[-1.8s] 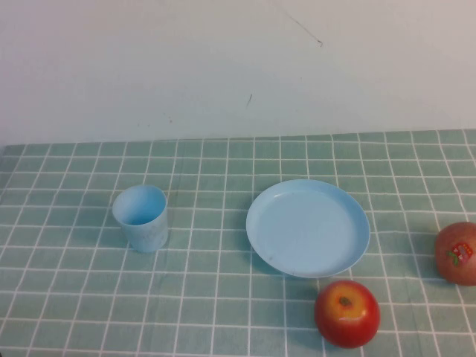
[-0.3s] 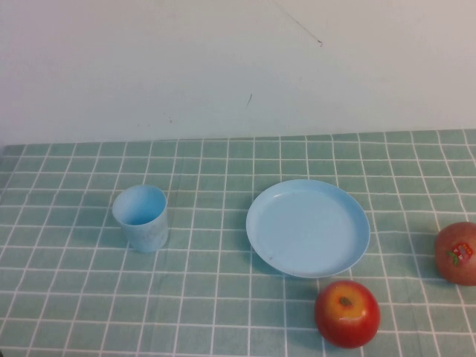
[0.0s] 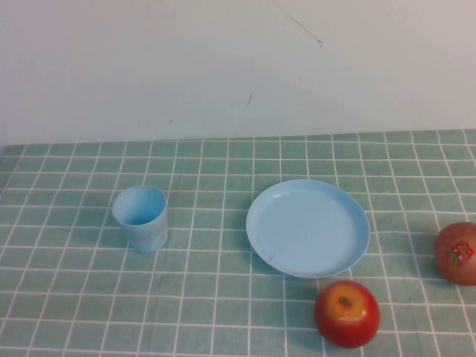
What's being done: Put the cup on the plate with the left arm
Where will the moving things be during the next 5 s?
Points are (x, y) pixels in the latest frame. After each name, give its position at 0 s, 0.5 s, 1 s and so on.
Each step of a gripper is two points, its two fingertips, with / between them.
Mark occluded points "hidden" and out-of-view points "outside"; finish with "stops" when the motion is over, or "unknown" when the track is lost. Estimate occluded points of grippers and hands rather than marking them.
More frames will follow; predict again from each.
light blue cup: (141, 218) (141, 218) (141, 218) (141, 218) (141, 218) (141, 218) (141, 218) (146, 223) (188, 183) (256, 180) (291, 205)
robot's left gripper: outside outside outside outside outside (60, 158)/(71, 156) (76, 201)/(108, 198) (120, 217)/(141, 215) (157, 183)/(158, 183) (262, 186)/(264, 187) (280, 205)/(281, 206)

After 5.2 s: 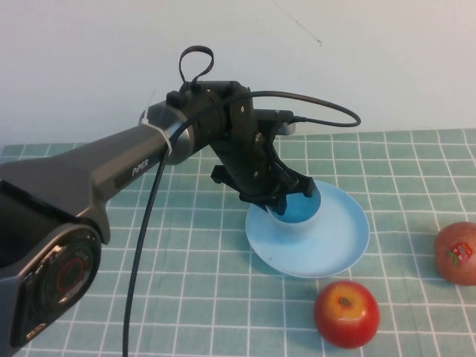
robot's left gripper: (280, 209)/(286, 210) (280, 164)/(292, 167) (276, 14)/(277, 14) (158, 193)/(158, 193) (18, 341)/(18, 341) outside outside outside outside stops

